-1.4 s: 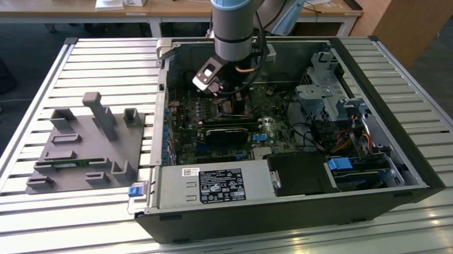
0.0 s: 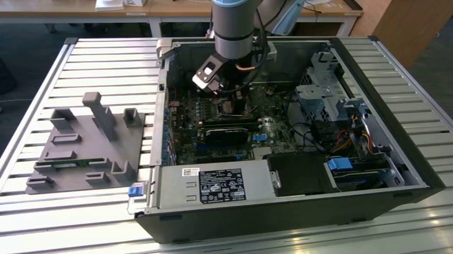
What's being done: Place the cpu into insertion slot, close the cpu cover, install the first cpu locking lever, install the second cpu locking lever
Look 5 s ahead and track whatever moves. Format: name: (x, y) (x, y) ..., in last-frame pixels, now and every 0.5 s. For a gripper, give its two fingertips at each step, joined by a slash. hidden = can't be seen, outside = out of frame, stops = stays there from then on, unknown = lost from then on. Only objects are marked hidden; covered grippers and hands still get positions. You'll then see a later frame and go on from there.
gripper: (236, 119)/(232, 104) (236, 118)/(232, 103) (236, 116)/(233, 105) (235, 113)/(234, 107) (234, 110)/(234, 109) stops

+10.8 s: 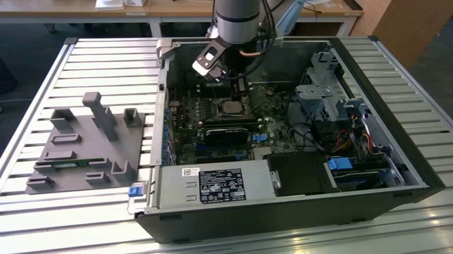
gripper: (236, 105)/(236, 104) (238, 103)/(238, 103) (238, 100)/(238, 100) (238, 97)/(238, 97) (239, 96)/(239, 96) (242, 96)/(242, 96) (242, 93)/(242, 93) (242, 91)/(242, 91) (245, 91)/(244, 91) (248, 91)/(248, 91) (252, 91)/(251, 91)

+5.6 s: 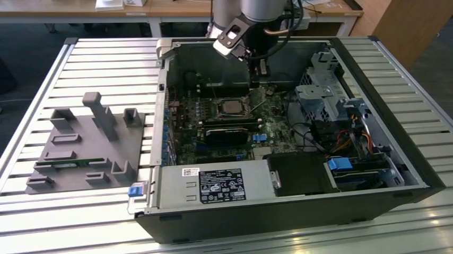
gripper: (253, 92)/(253, 92) (257, 94)/(257, 94) (259, 94)/(258, 94) (260, 94)/(260, 94) (260, 95)/(260, 95) (260, 95)/(260, 94) (262, 95)/(262, 95) (266, 95)/(266, 94) (270, 94)/(270, 94) stops

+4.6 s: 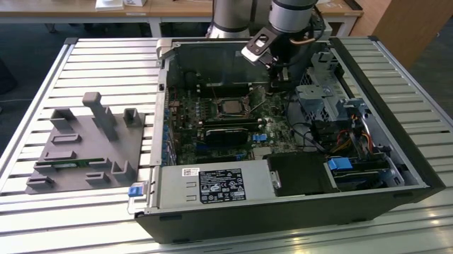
metal CPU socket cover: (256, 99) (255, 98) (253, 97) (250, 97) (248, 96) (246, 96) (244, 96) (243, 97) stops
gripper: (270, 96)/(270, 96) (269, 98)/(269, 98) (263, 98)/(263, 98) (257, 99)/(257, 99) (254, 99)/(254, 99) (251, 100)/(251, 100) (248, 101)/(248, 101) (246, 103)/(246, 103) stops

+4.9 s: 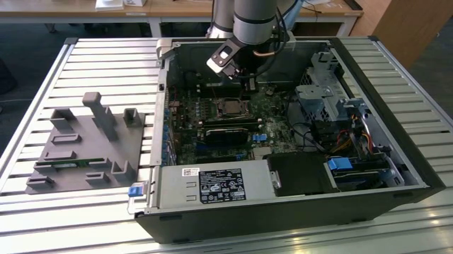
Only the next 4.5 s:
metal CPU socket cover: (241, 97) (240, 97) (240, 98) (239, 98) (239, 98) (238, 99) (236, 100) (235, 102) (234, 103) (233, 105)
gripper: (244, 104)/(244, 103) (244, 104)/(243, 103) (243, 104)/(243, 104) (242, 104)/(242, 104) (241, 104)/(241, 104) (240, 105)/(240, 105) (239, 106)/(239, 106) (237, 106)/(237, 106) (236, 107)/(236, 107) (232, 108)/(232, 108)

